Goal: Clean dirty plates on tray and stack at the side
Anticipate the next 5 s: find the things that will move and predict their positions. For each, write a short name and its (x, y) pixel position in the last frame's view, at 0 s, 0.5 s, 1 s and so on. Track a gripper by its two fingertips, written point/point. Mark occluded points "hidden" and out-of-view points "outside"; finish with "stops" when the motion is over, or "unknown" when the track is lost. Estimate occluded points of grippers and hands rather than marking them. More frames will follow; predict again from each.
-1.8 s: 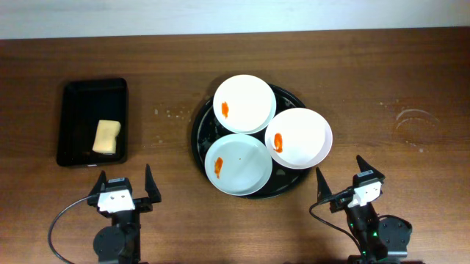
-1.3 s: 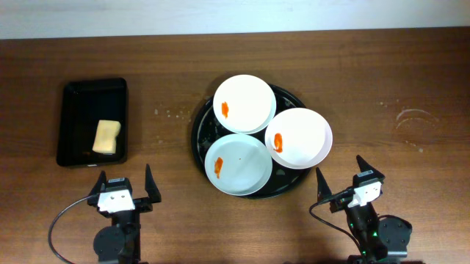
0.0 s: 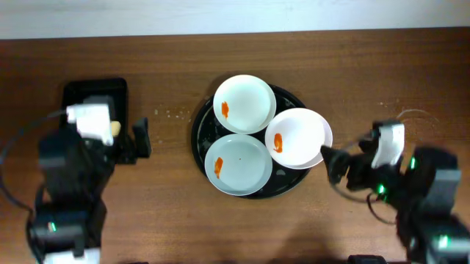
yellow sponge: (107, 136) hidden (107, 136) (107, 136) (105, 134) (103, 132) (101, 130) (112, 108) (161, 101) (193, 132) (225, 163)
robot's left gripper: (98, 117)/(144, 118) (102, 129)/(142, 118) (84, 128)/(103, 123) (94, 135)/(116, 132) (110, 137)/(110, 137) (105, 132)/(105, 132) (103, 129)/(103, 129) (97, 113)/(97, 113) (172, 101)/(172, 101) (214, 135)/(214, 135) (228, 163)/(228, 163)
robot's right gripper: (324, 147)/(359, 142) (303, 117)/(327, 119) (307, 120)/(329, 124) (307, 121)/(329, 124) (307, 122)/(329, 125) (307, 123)/(329, 126) (307, 123)/(329, 126) (309, 122)/(331, 125) (295, 133)/(313, 136) (268, 170)/(282, 172) (269, 168)/(281, 171)

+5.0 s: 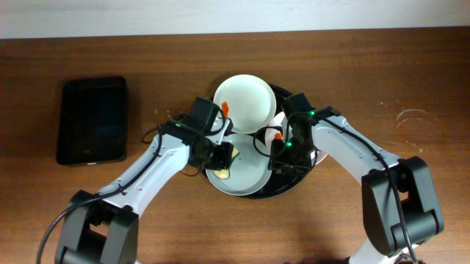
yellow sponge: (225, 163) (226, 163) (228, 166) (230, 169) (226, 170) (225, 165) (231, 163) (231, 164) (224, 165) (215, 157) (212, 155)
cream white plate: (245, 104) (245, 104) (243, 104) (242, 103) (243, 101) (243, 100) (243, 100) (245, 99) (248, 99) (257, 99) (261, 100)
pinkish white plate: (298, 138) (298, 138) (299, 135) (299, 133) (300, 131) (300, 131) (300, 131) (301, 129) (305, 125) (305, 138) (305, 145)
robot's left gripper: (228, 163)/(228, 163) (230, 163)/(230, 163) (230, 163)/(230, 163) (230, 164)/(230, 164) (230, 173)/(230, 173) (227, 165)/(227, 165) (231, 163)/(231, 163) (240, 166)/(240, 166) (226, 167)/(226, 167) (217, 159)/(217, 159) (209, 159)/(209, 159)
robot's right gripper: (269, 168)/(281, 171) (264, 174)/(271, 176) (264, 173)/(270, 176) (270, 174)/(272, 175) (269, 174)/(270, 174) (271, 173)/(272, 173) (272, 173)/(272, 173) (273, 174)/(273, 174) (270, 174)/(271, 174) (263, 166)/(272, 169) (262, 169)/(262, 169)

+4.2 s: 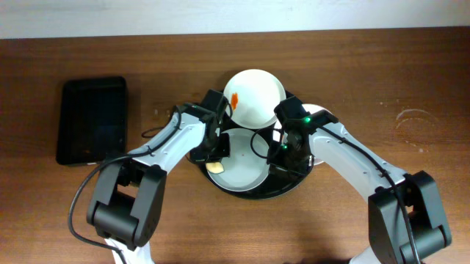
yellow sponge: (217, 158) (214, 157) (210, 148) (211, 142) (217, 147) (224, 152) (224, 153) (223, 154) (222, 155) (234, 154) (248, 151)
pale blue plate: (238, 160) (235, 157) (236, 158) (241, 160) (244, 159) (246, 157) (248, 157) (249, 157) (250, 158) stops
robot's left gripper: (218, 160)/(218, 160) (216, 159)/(216, 159) (203, 152)/(203, 152) (226, 145)/(226, 145) (242, 152)/(242, 152) (231, 152)/(231, 152) (218, 139)/(218, 139) (237, 160)/(237, 160) (227, 158)/(227, 158) (227, 148)/(227, 148) (257, 152)/(257, 152)
robot's right gripper: (269, 172)/(277, 174) (263, 169)/(264, 169) (261, 170)/(261, 170) (277, 166)/(277, 166) (280, 159)/(280, 159) (280, 159)/(280, 159) (284, 159)/(284, 159) stops

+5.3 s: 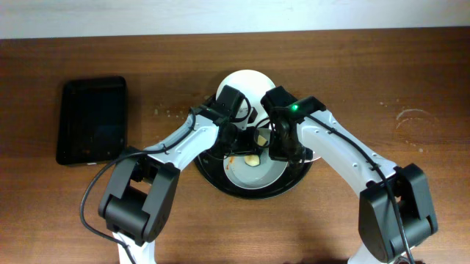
yellow sponge: (256, 150) (252, 151) (248, 151) (244, 151) (230, 136) (213, 125) (210, 122) (215, 125) (222, 131) (236, 151) (230, 155)
pale blue plate: (255, 158) (255, 158) (255, 158) (255, 158) (261, 153) (271, 149) (273, 147) (268, 146) (263, 146) (254, 148) (254, 150)
robot's left gripper: (259, 153)/(259, 153) (246, 151)/(246, 151) (260, 155)/(260, 155) (248, 152)/(248, 152) (232, 148)/(232, 148) (209, 121)/(209, 121) (206, 122)/(206, 122) (207, 123)/(207, 123) (234, 130)/(234, 130) (245, 154)/(245, 154) (231, 157)/(231, 157)
robot's right gripper: (287, 158)/(287, 158) (286, 157)/(287, 157) (286, 157)/(287, 157) (286, 157)/(287, 157) (288, 155)/(289, 155) (303, 133)/(303, 133) (291, 122)/(291, 122) (288, 123)/(288, 123) (286, 138)/(286, 138) (279, 142)/(279, 142) (277, 133)/(277, 133)

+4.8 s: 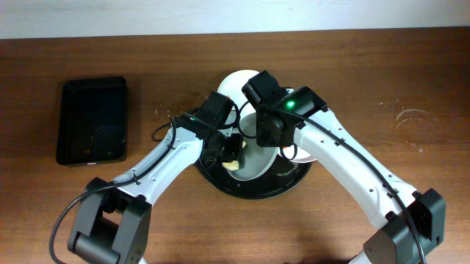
yellow sponge: (234, 155) (224, 155) (227, 154) (231, 153) (231, 153) (233, 154) (235, 156) (240, 158) (248, 164) (236, 159) (226, 144)
pale blue plate: (251, 147) (257, 155) (258, 157) (258, 157) (257, 155) (255, 154) (257, 160) (262, 158) (267, 158) (265, 155) (270, 152)
cream white plate: (247, 99) (247, 99) (247, 99) (247, 99) (247, 98) (247, 95) (247, 95) (247, 95) (247, 95) (258, 95) (261, 95)
pinkish white plate: (302, 133) (302, 133) (302, 133) (303, 133) (303, 133) (302, 133) (301, 133) (302, 133) (303, 133) (305, 144) (305, 146)
robot's left gripper: (237, 155)/(237, 155) (223, 155)/(223, 155) (231, 155)/(231, 155) (233, 151)/(233, 151) (233, 151)/(233, 151) (234, 151)/(234, 151) (237, 157)/(237, 157) (236, 150)/(236, 150) (250, 164)/(250, 164) (239, 161)/(239, 161) (227, 144)/(227, 144)
robot's right gripper: (277, 136)/(278, 136) (280, 132)/(280, 132) (282, 147)/(295, 149) (285, 149)/(295, 151) (286, 152)/(286, 152) (288, 150)/(288, 150) (289, 156)/(289, 156) (297, 150)/(297, 150) (298, 150)/(298, 150) (295, 150)/(295, 150) (301, 143)/(301, 143)

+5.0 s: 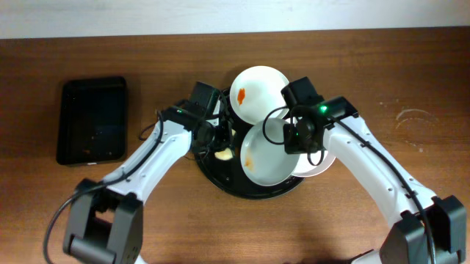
yellow sponge: (226, 144) (212, 138) (200, 133) (216, 134) (232, 136) (229, 141) (226, 145) (222, 150) stops
pale blue plate: (270, 152) (257, 143) (246, 135) (252, 139) (258, 142) (254, 141) (250, 139) (246, 137) stops
cream white plate: (261, 95) (261, 95) (261, 95) (261, 95) (261, 95) (271, 100) (281, 104) (292, 109) (294, 112) stops
pinkish white plate: (305, 146) (305, 146) (305, 146) (304, 146) (304, 147) (300, 156) (296, 165) (292, 175) stops
robot's left gripper: (227, 144)/(227, 144) (202, 132)/(202, 132) (200, 131)/(200, 131) (206, 130)/(206, 130) (236, 136)/(236, 136) (239, 156)/(239, 156) (240, 164)/(240, 164) (225, 152)/(225, 152) stops
robot's right gripper: (301, 143)/(301, 143) (296, 122)/(296, 122) (284, 121)/(284, 121) (285, 123)/(285, 123) (289, 132)/(289, 132) (278, 140)/(278, 140) (280, 142)/(280, 142) (282, 142)/(282, 142) (267, 131)/(282, 130) (272, 128)/(283, 128) (266, 128)/(275, 128)

